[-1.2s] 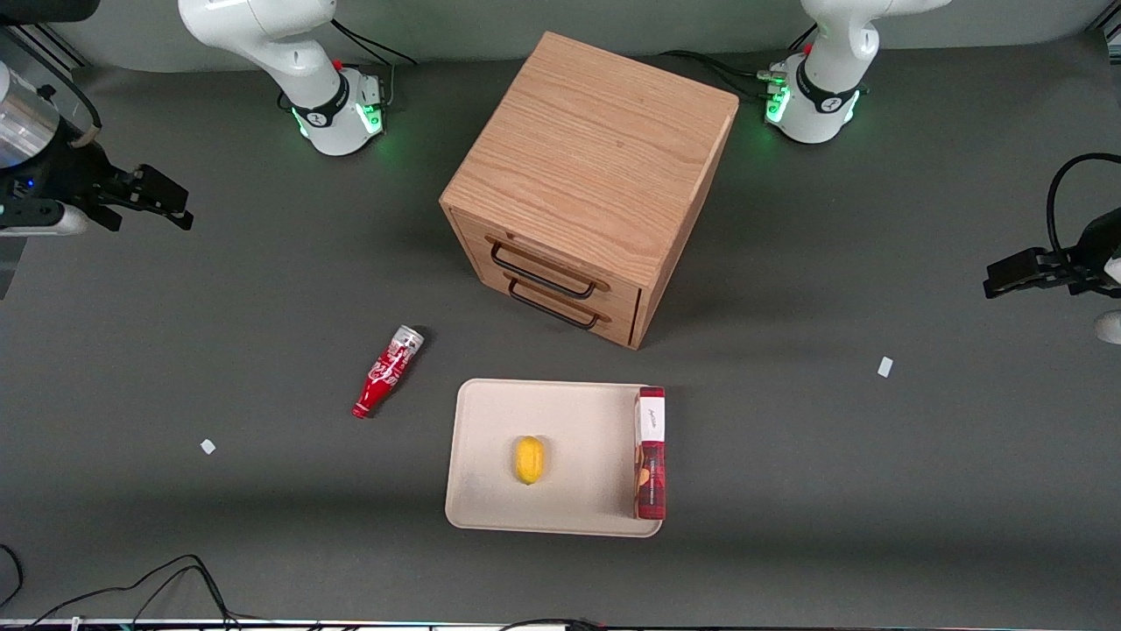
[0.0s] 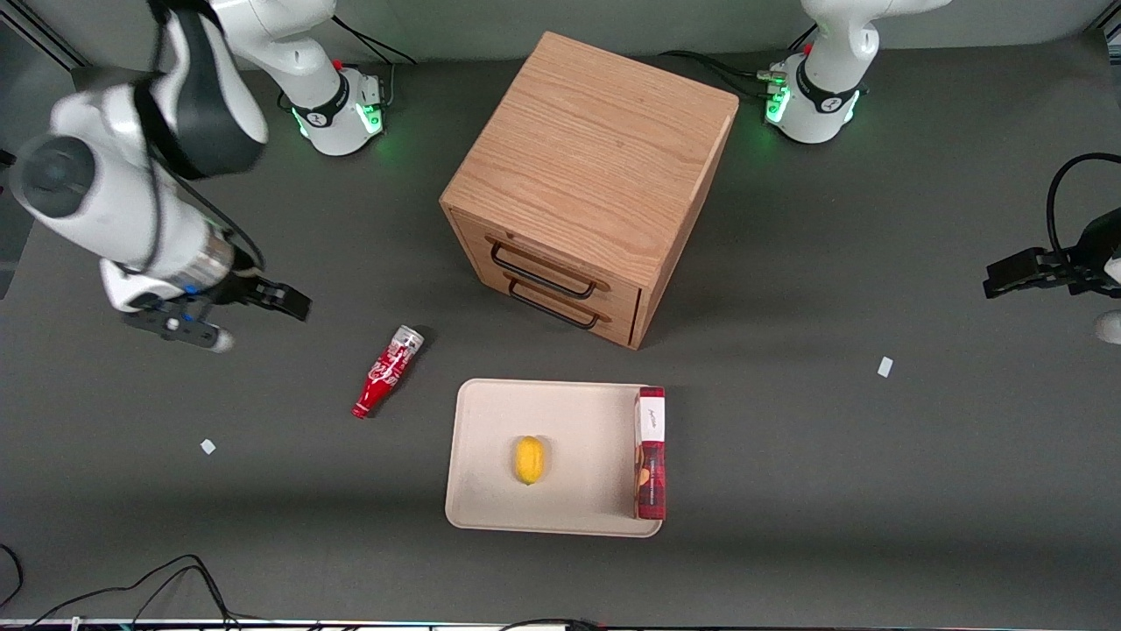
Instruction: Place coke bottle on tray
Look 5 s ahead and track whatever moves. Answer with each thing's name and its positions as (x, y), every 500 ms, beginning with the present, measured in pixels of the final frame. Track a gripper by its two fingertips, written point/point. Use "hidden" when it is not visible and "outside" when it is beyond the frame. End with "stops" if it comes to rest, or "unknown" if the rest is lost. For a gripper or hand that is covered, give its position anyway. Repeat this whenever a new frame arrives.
red coke bottle: (389, 370) (389, 370) (389, 370) (387, 372) (386, 373) (359, 387) (373, 425) (447, 461) (473, 469) stops
gripper: (251, 300)/(304, 315) (337, 330)/(378, 353) (364, 353)/(399, 377) (377, 360)/(406, 379) (383, 367)/(402, 380) (349, 381)/(375, 392) (360, 420)/(392, 426) (440, 461)/(470, 462) (464, 465)/(491, 466) (468, 468)/(495, 469) (458, 469)/(503, 470)

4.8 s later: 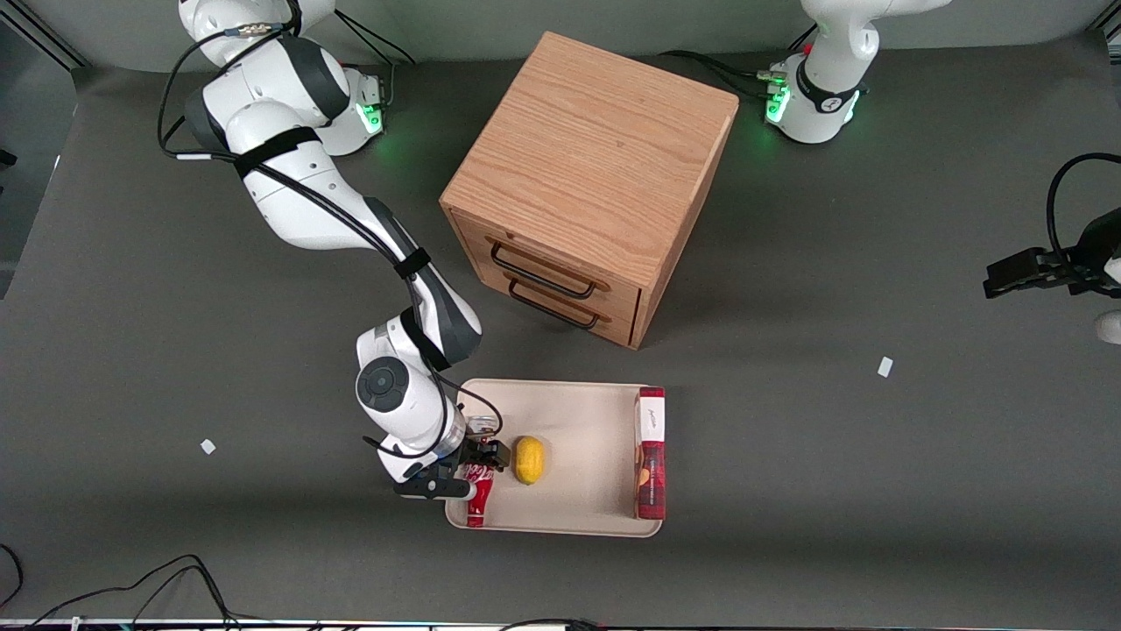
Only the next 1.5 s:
gripper: (460, 467)/(501, 469) (448, 473)/(496, 475) (356, 430)/(407, 433) (252, 327)/(310, 329)

